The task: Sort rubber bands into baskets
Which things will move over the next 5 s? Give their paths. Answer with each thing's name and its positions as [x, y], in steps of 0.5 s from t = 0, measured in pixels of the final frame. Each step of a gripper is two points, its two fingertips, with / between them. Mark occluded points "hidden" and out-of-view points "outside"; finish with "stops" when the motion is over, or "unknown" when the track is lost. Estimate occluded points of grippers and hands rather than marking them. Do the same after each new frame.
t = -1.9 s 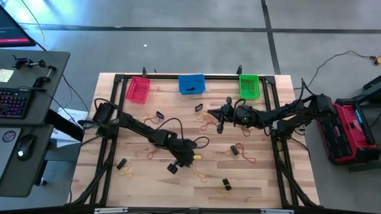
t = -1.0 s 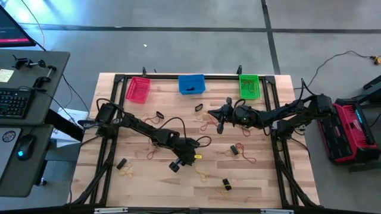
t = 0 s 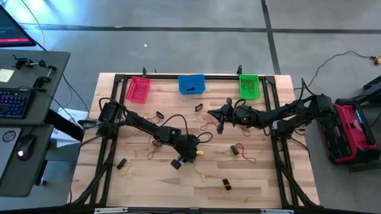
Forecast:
yellow rubber band: [200, 172] [200, 170] [197, 158] [186, 129] [167, 96] [154, 85] [146, 84] [142, 88] [138, 92] stops
robot's left gripper: [194, 159]/[192, 162] [192, 161]/[192, 161] [193, 148]/[193, 148] [188, 122]/[188, 122] [167, 85]/[167, 85] [147, 68]/[147, 68] [139, 76]/[139, 76] [135, 83]/[135, 83] [138, 84]/[140, 87] [152, 104]/[152, 106] [143, 142]/[143, 142]

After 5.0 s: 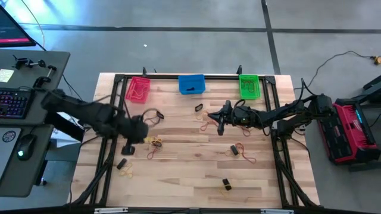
robot's left gripper: [143, 142]/[143, 142] [127, 159]/[128, 160] [123, 160]/[125, 165] [117, 157]/[120, 163] [119, 159]/[123, 166] [120, 160]/[123, 166] [120, 163]/[123, 168] [123, 163]/[123, 163] [132, 157]/[132, 158] [122, 158]/[125, 163] [122, 160]/[124, 164]
robot's right gripper: [208, 115]/[208, 115] [208, 116]/[208, 116] [208, 118]/[208, 118] [207, 125]/[207, 125] stops

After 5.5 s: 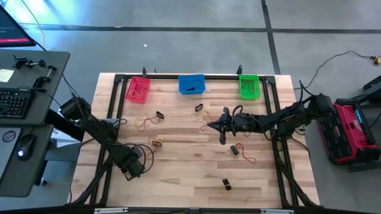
robot's left gripper: [123, 163]/[125, 167] [121, 162]/[122, 162] [135, 154]/[135, 154] [170, 121]/[170, 121] [185, 89]/[185, 89] [189, 82]/[189, 82] [191, 80]/[191, 82] [189, 77]/[190, 82] [189, 94]/[189, 95] [171, 136]/[171, 136] [147, 163]/[146, 163]

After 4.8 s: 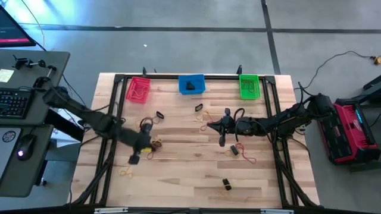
yellow rubber band: [126, 170] [126, 170] [126, 170] hidden hidden hidden hidden [142, 106] [141, 93] stops
robot's left gripper: [155, 151]/[155, 151] [130, 172]/[130, 173] [122, 174]/[122, 179] [125, 170]/[125, 176] [125, 173]/[125, 173] [137, 162]/[137, 162] [149, 126]/[149, 126] [141, 94]/[141, 94] [135, 85]/[135, 85] [136, 88]/[137, 89] [139, 84]/[142, 88]

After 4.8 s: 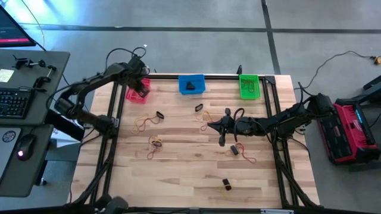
robot's left gripper: [139, 86]/[141, 88] [140, 82]/[144, 86] [147, 84]/[150, 88] [164, 100]/[165, 107] [170, 123]/[169, 130] [168, 135]/[167, 139] [167, 138]/[167, 139] stops
robot's right gripper: [208, 125]/[208, 125] [208, 125]/[208, 125] [208, 124]/[208, 124] [208, 123]/[208, 123] [208, 123]/[208, 123] [207, 125]/[207, 125] [208, 122]/[210, 119] [214, 124]/[216, 117] [213, 124]/[215, 117] [214, 122]/[214, 122] [214, 121]/[214, 121]

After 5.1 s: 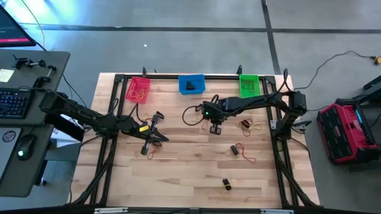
robot's right gripper: [213, 121]/[213, 121] [211, 122]/[211, 120] [213, 127]/[215, 122] [216, 125]/[218, 121] [214, 120]/[214, 120] [215, 103]/[215, 103] [242, 76]/[242, 76] [256, 75]/[256, 75] [254, 78]/[254, 78] [251, 82]/[256, 80] [238, 86]/[238, 86]

